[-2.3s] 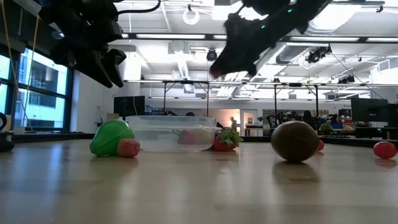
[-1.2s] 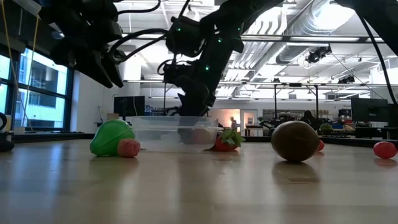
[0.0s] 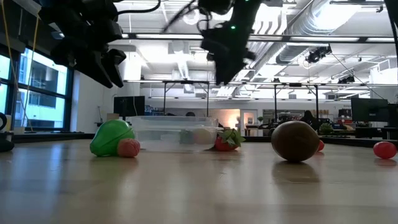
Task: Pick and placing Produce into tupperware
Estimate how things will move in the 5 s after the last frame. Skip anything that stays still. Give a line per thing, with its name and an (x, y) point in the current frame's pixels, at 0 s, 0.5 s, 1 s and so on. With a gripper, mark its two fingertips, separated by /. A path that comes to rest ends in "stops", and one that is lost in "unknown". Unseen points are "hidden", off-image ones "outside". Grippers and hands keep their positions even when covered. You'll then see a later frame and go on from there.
dark red berry: hidden hidden hidden hidden hidden hidden hidden hidden (246, 73) (226, 65) (199, 110)
robot's right gripper: (218, 86)/(225, 86) (265, 101)/(274, 102) (297, 115)/(308, 116) (296, 126)/(312, 129) (298, 141)/(316, 141) (299, 146)/(317, 145) (298, 145)/(309, 145) (300, 145)/(307, 145) (262, 108)/(267, 111) (219, 62)/(222, 68) (195, 111)/(198, 112)

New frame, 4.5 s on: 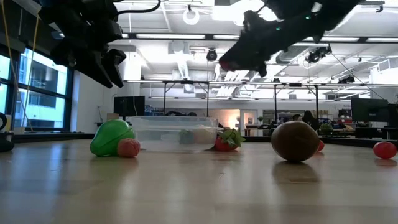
dark red berry: (226, 65) (199, 110) (201, 128) (199, 133) (197, 135) stops
robot's right gripper: (219, 62)/(222, 68) (195, 111)/(198, 112) (196, 127)/(198, 127) (195, 127)/(200, 127) (200, 97)/(208, 98) (263, 93)/(274, 93) (281, 98)/(291, 96) (304, 122)/(315, 125) (309, 138)/(321, 141) (308, 148)/(319, 149) (309, 148)/(317, 149)

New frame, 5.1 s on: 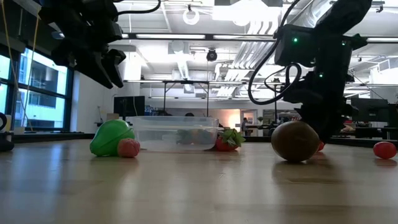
small red round fruit: (318, 146) (313, 139) (240, 63) (203, 96) (200, 129) (194, 133) (183, 136) stops
robot's right gripper: (310, 148)/(317, 149) (302, 141)/(307, 142) (234, 63)/(238, 66) (198, 98)/(202, 99) (198, 127)/(201, 127) (196, 128)/(202, 127) (226, 95)/(234, 95) (265, 119)/(277, 119) (277, 135)/(289, 136) (277, 142)/(289, 142) (278, 145)/(287, 145)

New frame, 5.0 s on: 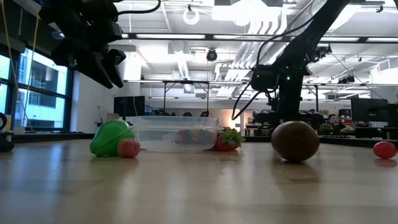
small dark berry: hidden hidden hidden (245, 113) (211, 99) (198, 116) (199, 127) (200, 135) stops
robot's right gripper: (278, 145)/(287, 145) (279, 144)/(284, 145) (274, 141)/(277, 141) (229, 92)/(231, 94) (204, 90)/(206, 93) (193, 120)/(195, 121) (196, 124)/(199, 125) (219, 96)/(226, 99) (264, 91)/(278, 97) (278, 98)/(311, 110) (273, 132)/(318, 142)

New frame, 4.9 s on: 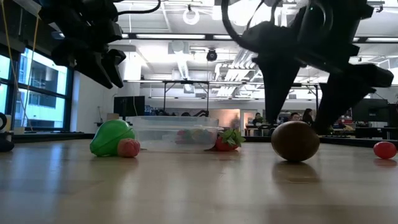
brown kiwi: (295, 141) (295, 141) (296, 141) (290, 133) (254, 92) (202, 75) (177, 107) (173, 120) (167, 130) (158, 133) (157, 133)
robot's right gripper: (271, 124)/(315, 135) (265, 149)/(311, 157) (269, 150)/(311, 157) (268, 149)/(302, 155) (234, 98)/(258, 105) (183, 66)/(199, 71) (161, 110)/(173, 115) (159, 123)/(169, 126) (159, 123)/(170, 126) (177, 104)/(192, 111) (262, 84)/(284, 83)

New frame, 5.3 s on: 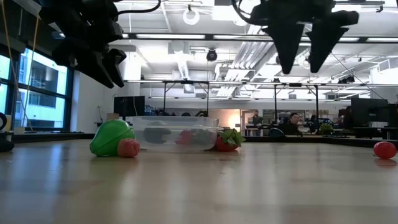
red cherry tomato: (385, 150) (385, 150) (385, 150) (385, 150) (385, 150) (387, 150) (386, 143) (299, 85) (214, 90) (192, 112) (185, 133)
robot's right gripper: (288, 75)/(314, 73) (302, 91)/(328, 94) (365, 132)/(397, 138) (368, 152)/outside (369, 157)/(391, 159) (382, 162)/(395, 162) (378, 154)/(389, 155) (296, 95)/(303, 98) (201, 82)/(207, 85) (181, 132)/(186, 131) (178, 133)/(184, 132)

